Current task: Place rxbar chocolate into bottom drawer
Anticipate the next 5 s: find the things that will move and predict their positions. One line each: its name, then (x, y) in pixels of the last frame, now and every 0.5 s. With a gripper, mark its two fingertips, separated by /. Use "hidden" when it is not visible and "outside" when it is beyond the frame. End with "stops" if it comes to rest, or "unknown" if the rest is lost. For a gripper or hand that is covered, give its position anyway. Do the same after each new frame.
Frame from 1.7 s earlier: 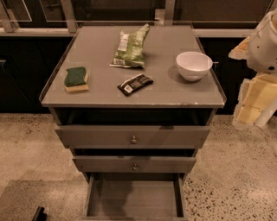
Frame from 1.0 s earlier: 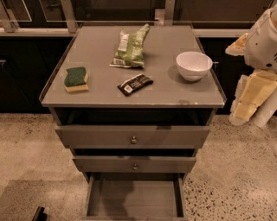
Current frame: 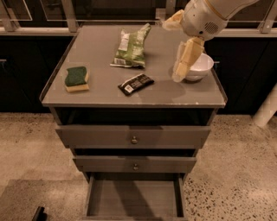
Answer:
green chip bag: (130, 47) (130, 47) (130, 47) (130, 47) (130, 47) (129, 47) (127, 47) (125, 47) stops
white bowl: (195, 66) (195, 66) (195, 66) (195, 66) (195, 66) (196, 66) (199, 67) (201, 68) stops
robot gripper: (177, 79)/(164, 26) (163, 83)/(149, 35) (161, 87)/(149, 43) (162, 90)/(154, 49) (161, 91)/(155, 53) (158, 92)/(153, 56) (148, 92)/(144, 58) (142, 91)/(138, 59) (140, 90)/(138, 60) (138, 88)/(137, 60) (137, 87)/(136, 61)

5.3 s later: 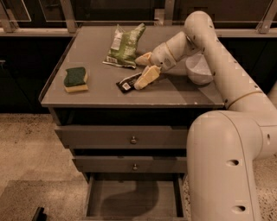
black rxbar chocolate: (134, 82) (134, 82) (134, 81) (134, 78) (135, 69) (136, 61) (135, 63) (137, 71) (142, 83) (149, 98) (155, 113)
robot gripper: (137, 87)/(136, 61) (136, 86)/(135, 65) (136, 84)/(134, 69) (136, 80)/(134, 68) (135, 72)/(137, 58) (134, 63)/(139, 48) (133, 66)/(140, 50) (135, 74)/(142, 58) (140, 86)/(148, 72) (146, 101)/(156, 88) (152, 117)/(164, 105)

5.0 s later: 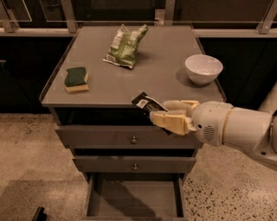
black rxbar chocolate: (155, 113) (164, 135) (167, 150) (170, 159) (173, 169) (172, 176) (173, 183) (171, 187) (162, 192) (163, 194) (164, 197)
robot gripper: (152, 117)/(164, 105) (161, 137)/(172, 128) (163, 151)/(173, 145) (166, 160)/(175, 155) (169, 168)/(178, 165) (168, 175)/(176, 173) (170, 181)/(177, 180) (167, 184)/(173, 184) (158, 189)/(163, 188) (160, 192)/(164, 191) (161, 195)/(165, 194)

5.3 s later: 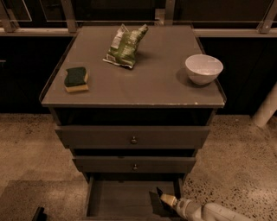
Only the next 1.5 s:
black rxbar chocolate: (164, 199) (165, 202) (165, 202) (164, 205)

